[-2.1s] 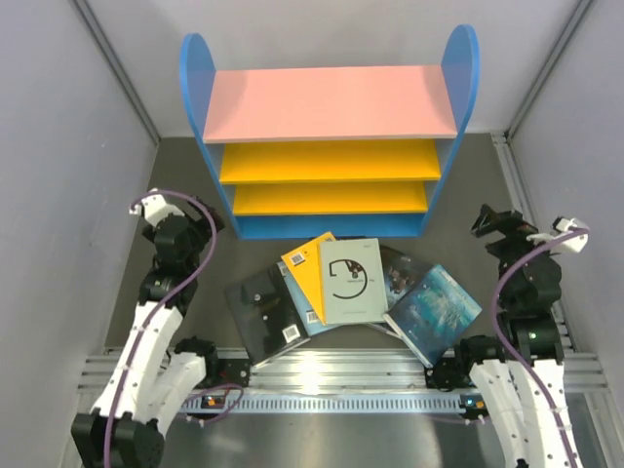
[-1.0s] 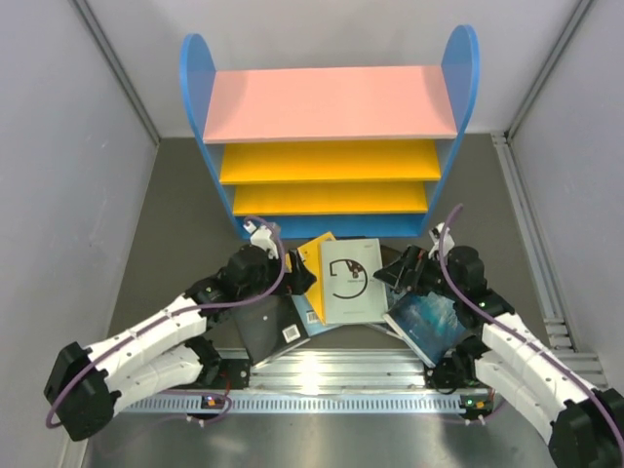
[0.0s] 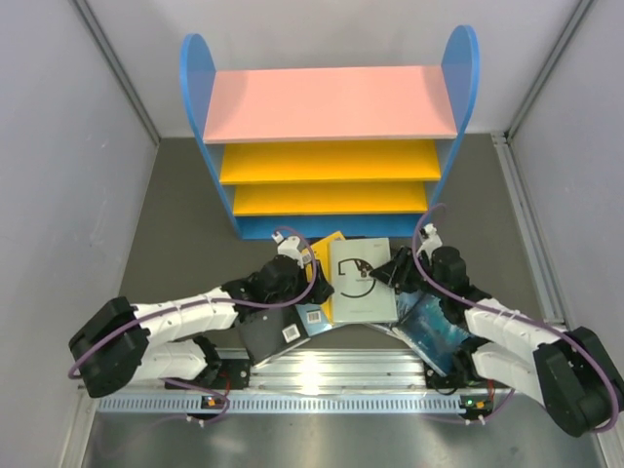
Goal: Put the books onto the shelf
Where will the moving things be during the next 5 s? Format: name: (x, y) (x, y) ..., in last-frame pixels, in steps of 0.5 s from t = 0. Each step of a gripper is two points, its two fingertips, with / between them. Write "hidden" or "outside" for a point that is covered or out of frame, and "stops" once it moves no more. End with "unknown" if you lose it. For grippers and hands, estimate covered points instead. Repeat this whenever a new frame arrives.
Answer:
pale green book: (362, 280) (368, 279) (389, 259) (369, 155) (274, 81) (264, 83) (254, 86) (257, 92) stops
robot's left gripper: (308, 287)/(332, 289) (311, 288)/(338, 290) (298, 286)/(325, 288) (301, 289)/(326, 291) (306, 288)/(331, 290) (305, 288)/(331, 291) (306, 289)/(331, 291) (308, 287)/(335, 290) (308, 286)/(336, 289) (311, 285)/(338, 282) (314, 282)/(341, 278)
robot's right gripper: (370, 273)/(381, 276) (383, 270)/(385, 271) (402, 258)/(405, 259) (395, 142)/(397, 142) (288, 68)/(291, 71) (257, 72)/(260, 75) (262, 51)/(286, 73) (301, 73)/(337, 87) (373, 178)/(407, 171) (361, 265)/(390, 264) (352, 259)/(373, 262)

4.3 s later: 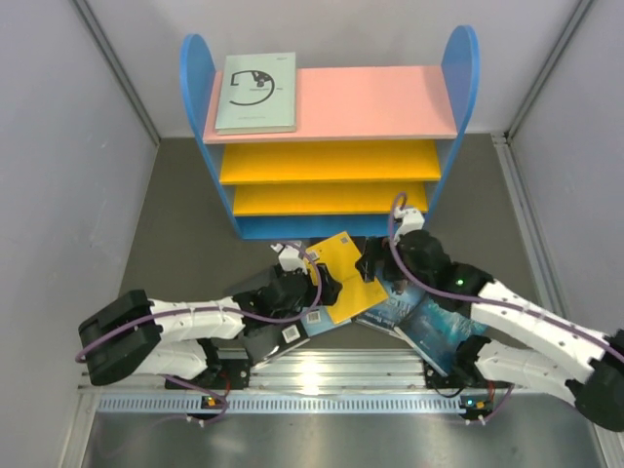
yellow book: (341, 277) (343, 273) (344, 270) (345, 274) (337, 285) (331, 292) (327, 287) (319, 276) (322, 206) (328, 127) (326, 68)
robot's left gripper: (311, 284)/(339, 285) (311, 284)/(338, 281) (322, 276)/(347, 271) (332, 277)/(341, 274) (320, 291)/(326, 290) (317, 294)/(320, 294) (309, 279)/(311, 280) (302, 274)/(304, 274) (282, 276)/(297, 272) (283, 292)/(305, 290) (288, 292)/(311, 291)
robot's right gripper: (357, 261)/(388, 256) (358, 258)/(381, 261) (352, 260)/(371, 262) (356, 266)/(374, 267) (364, 292)/(380, 293) (356, 305)/(366, 307) (348, 310)/(358, 312) (316, 311)/(319, 311) (326, 303)/(327, 303) (344, 248)/(346, 247) (308, 94)/(310, 94)

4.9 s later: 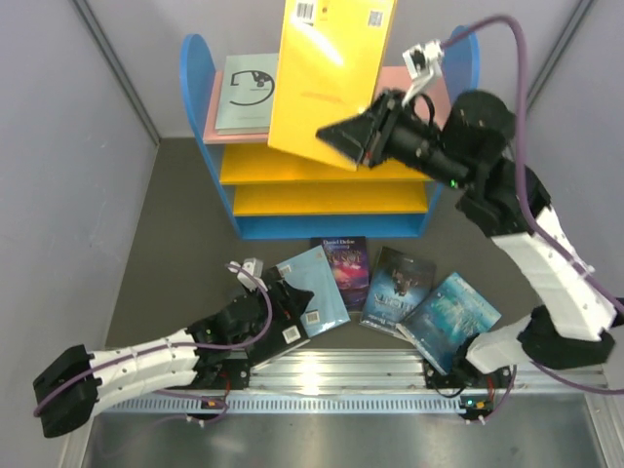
yellow book: (331, 68) (311, 68) (291, 68) (271, 68) (270, 68) (270, 68) (275, 72) (281, 77) stops
robot's right gripper: (319, 131)/(322, 130) (269, 92)/(270, 94) (262, 90)/(263, 94) (263, 74)/(271, 92) (285, 109)/(291, 114) (279, 118)/(280, 119) (256, 89)/(267, 106) (287, 104)/(309, 115) (302, 108)/(330, 115) (340, 94)/(344, 96) (329, 84)/(329, 84)

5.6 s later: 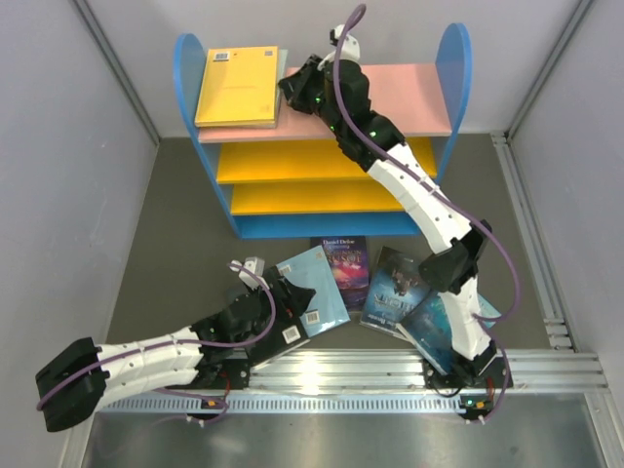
light blue book: (313, 291) (313, 291) (313, 291) (313, 291) (313, 291) (313, 291) (313, 291) (309, 293) (312, 286) (346, 253) (345, 166)
robot's left gripper: (289, 290)/(313, 289) (290, 291)/(313, 290) (290, 291)/(313, 291) (279, 282)/(297, 275) (273, 273)/(287, 265) (280, 286)/(304, 278) (273, 284)/(297, 277) (272, 290)/(296, 283) (272, 287)/(296, 281) (270, 274)/(295, 269) (271, 289)/(296, 285)
robot's right gripper: (277, 85)/(278, 85) (279, 81)/(299, 89) (350, 108)/(385, 108) (344, 225)/(373, 206) (332, 242)/(361, 219) (319, 306)/(349, 286) (336, 285)/(366, 282) (318, 297)/(341, 295) (317, 304)/(318, 304) (366, 269)/(367, 269) (380, 190)/(381, 190)

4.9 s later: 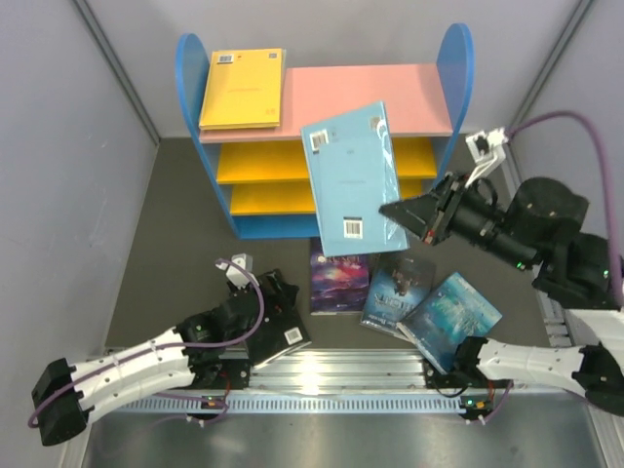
light blue book: (353, 181) (293, 61) (239, 58) (238, 46) (242, 67) (246, 72) (250, 77) (252, 79) (250, 79) (243, 78) (240, 78)
robot's right gripper: (382, 206)/(382, 206) (323, 89)/(324, 89) (261, 76)/(262, 76) (257, 66)/(258, 67) (248, 67)/(259, 82) (251, 71)/(271, 91) (256, 94)/(282, 109) (318, 94)/(322, 96) (299, 87)/(299, 87) (275, 90)/(275, 90) (276, 90)/(290, 94)

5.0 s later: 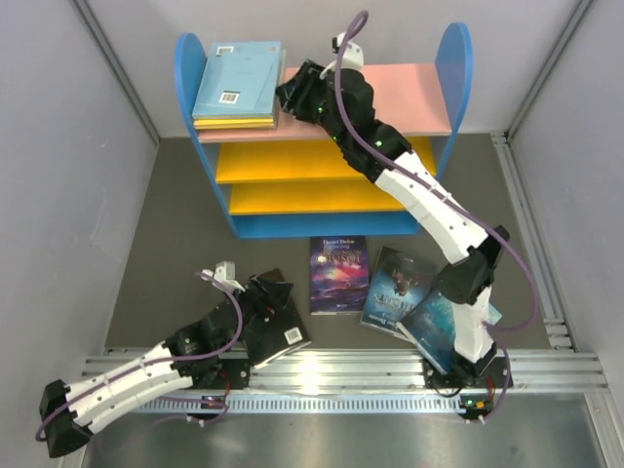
purple book: (339, 275) (339, 275) (339, 275) (339, 275) (340, 275) (341, 274) (341, 273) (342, 274) (332, 289) (320, 300) (305, 301)
robot's left gripper: (270, 289)/(290, 283) (269, 290)/(290, 284) (267, 293)/(289, 286) (278, 287)/(306, 284) (289, 271)/(314, 264) (302, 271)/(326, 265) (312, 267)/(334, 261) (315, 268)/(336, 263) (306, 304)/(328, 296) (292, 308)/(313, 299) (292, 285)/(297, 283)
robot's right gripper: (276, 90)/(290, 94) (344, 111)/(382, 119) (370, 237)/(397, 230) (375, 283)/(406, 284) (352, 257)/(381, 259) (340, 255)/(369, 258) (336, 252)/(365, 255) (336, 253)/(364, 255) (327, 258)/(332, 259) (325, 272)/(328, 274) (314, 286)/(316, 288)

